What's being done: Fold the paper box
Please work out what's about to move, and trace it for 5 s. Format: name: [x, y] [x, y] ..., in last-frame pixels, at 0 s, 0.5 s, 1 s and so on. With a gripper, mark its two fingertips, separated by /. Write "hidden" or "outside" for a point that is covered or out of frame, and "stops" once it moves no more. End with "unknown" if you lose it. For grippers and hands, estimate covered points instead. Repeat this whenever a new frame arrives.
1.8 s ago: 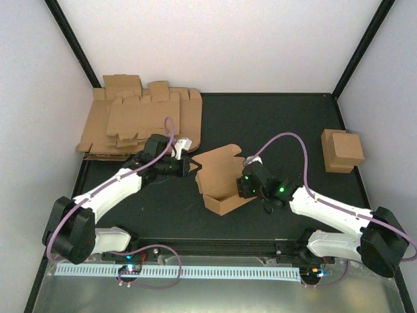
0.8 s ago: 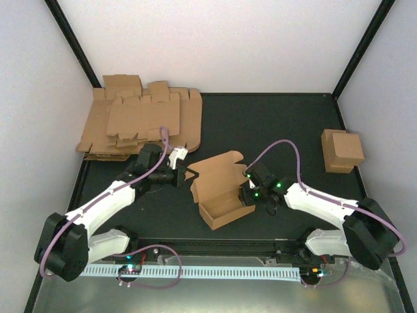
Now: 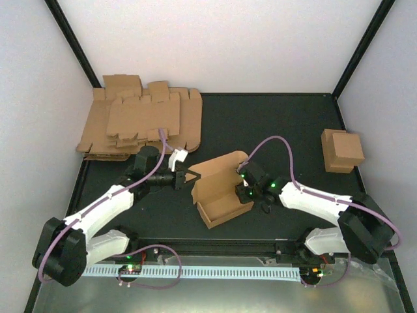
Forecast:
open brown cardboard box: [220, 189] [220, 191] [220, 192] [217, 189] [218, 189] [220, 188] [221, 184] [221, 180] stops
robot's left gripper: [200, 176]/[200, 176] [200, 177]/[200, 177] [199, 177]/[199, 177] [199, 175]/[199, 175] [199, 175]/[199, 175] [198, 174]/[198, 174] [197, 173]/[200, 175] [188, 167]/[200, 174] [173, 166]/[190, 170] [174, 173]/[189, 177] [170, 180]/[184, 180]
robot's right gripper: [236, 192]/[246, 189] [238, 193]/[247, 190] [236, 196]/[246, 192] [240, 197]/[249, 194] [238, 196]/[246, 194] [239, 197]/[244, 195] [242, 195]/[243, 195] [245, 188]/[247, 188] [240, 186]/[250, 185] [243, 178]/[262, 175] [267, 162]/[281, 165]

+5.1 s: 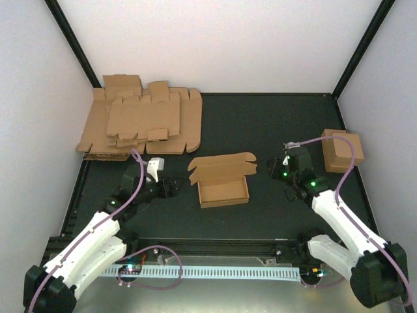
open brown cardboard box: [222, 180] [221, 180] [219, 184] [216, 189] [215, 188] [217, 189] [217, 194] [216, 197] stops
robot's left gripper: [170, 180]/[184, 180] [175, 181]/[175, 181] [184, 181]/[184, 181] [187, 183]/[187, 183] [190, 183]/[190, 183] [191, 184]/[192, 184] [192, 189]/[192, 189] [191, 190]/[191, 190] [189, 188]/[189, 188] [187, 190]/[188, 190] [175, 177]/[181, 177]
robot's right gripper: [268, 163]/[278, 165] [260, 166]/[260, 166] [251, 167]/[251, 167] [249, 175]/[249, 175] [246, 177]/[246, 177] [245, 178]/[246, 178] [243, 185]/[243, 185] [244, 184]/[244, 184] [252, 184]/[253, 184] [258, 179]/[259, 179] [263, 176]/[265, 176]

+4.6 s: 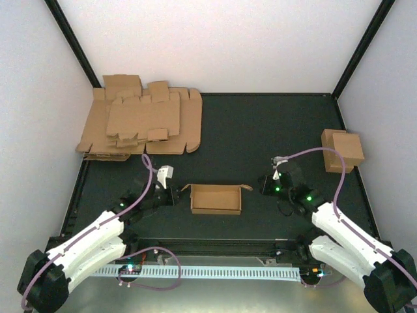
open brown cardboard box: [216, 199] [214, 200] [213, 200] [212, 200] [212, 199] [212, 193] [210, 179] [210, 176] stops
robot's left gripper: [185, 190]/[187, 190] [172, 174]/[180, 175] [176, 167]/[189, 175] [204, 174]/[213, 186] [204, 182]/[209, 189] [204, 181]/[204, 181] [204, 165]/[205, 165] [202, 159]/[202, 160] stops
robot's right gripper: [259, 179]/[260, 179] [263, 174]/[265, 174] [263, 170]/[265, 170] [260, 169]/[263, 169] [256, 165]/[259, 165] [251, 154]/[254, 154] [241, 147]/[247, 146] [228, 160]/[241, 153] [232, 129]/[254, 128] [231, 109]/[254, 112] [229, 109]/[252, 111]

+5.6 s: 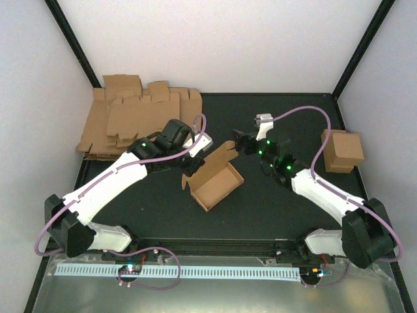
open brown cardboard box: [212, 177] [214, 185] [213, 192] [212, 195] [210, 194] [211, 194] [211, 194] [212, 196] [213, 197] [214, 198] [215, 200]
robot's left gripper: [203, 163]/[203, 163] [204, 170]/[204, 170] [204, 175]/[204, 175] [204, 179]/[204, 179] [202, 178]/[203, 178] [203, 177]/[203, 177] [204, 178]/[204, 178] [204, 179]/[204, 179] [205, 179]/[205, 180] [205, 179]/[205, 180] [209, 185]/[209, 185]
robot's right gripper: [234, 131]/[256, 128] [236, 148]/[256, 141] [237, 162]/[257, 154] [234, 165]/[251, 157] [231, 169]/[240, 162] [230, 177]/[236, 170] [238, 169]/[246, 165] [246, 166]/[247, 166] [234, 170]/[234, 170] [234, 179]/[234, 179] [236, 180]/[236, 180]

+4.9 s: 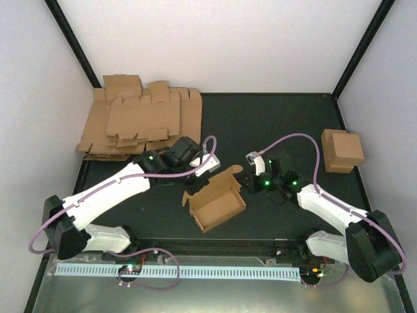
open brown cardboard box: [214, 200] [217, 202] [217, 202] [218, 201] [218, 200] [219, 200] [221, 200] [221, 202] [222, 203] stops
robot's left gripper: [207, 183]/[208, 183] [211, 185]/[211, 186] [212, 186]/[213, 186] [212, 185]/[212, 186] [212, 183]/[212, 183] [212, 183]/[212, 184] [214, 183]/[214, 184] [214, 183]/[214, 183] [215, 184]/[215, 185] [217, 190]/[217, 191] [217, 189]/[217, 190]
robot's right gripper: [236, 180]/[236, 180] [239, 185]/[239, 185] [239, 187]/[240, 187] [250, 184]/[251, 183] [236, 201]/[238, 198] [209, 217]/[220, 202] [195, 217]/[207, 200] [198, 209]/[206, 199] [200, 211]/[208, 201] [215, 208]/[224, 198] [253, 181]/[260, 180]

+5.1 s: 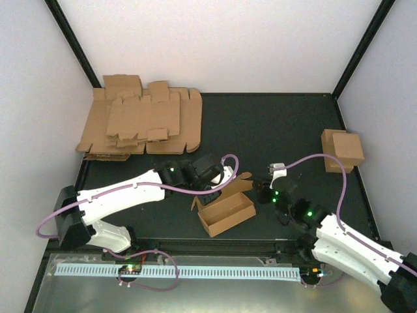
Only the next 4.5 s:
robot's left gripper: [217, 189]/[217, 189] [215, 190]/[215, 190] [216, 189]/[216, 190] [217, 190]/[217, 190] [217, 192]/[217, 192] [220, 193]/[220, 194] [220, 195]/[221, 196] stops
robot's right gripper: [255, 181]/[263, 181] [249, 183]/[256, 183] [242, 188]/[246, 187] [245, 186]/[250, 185] [246, 194]/[255, 191] [241, 202]/[256, 199] [244, 205]/[262, 207] [243, 214]/[259, 215] [232, 218]/[246, 221] [234, 208]/[251, 209]

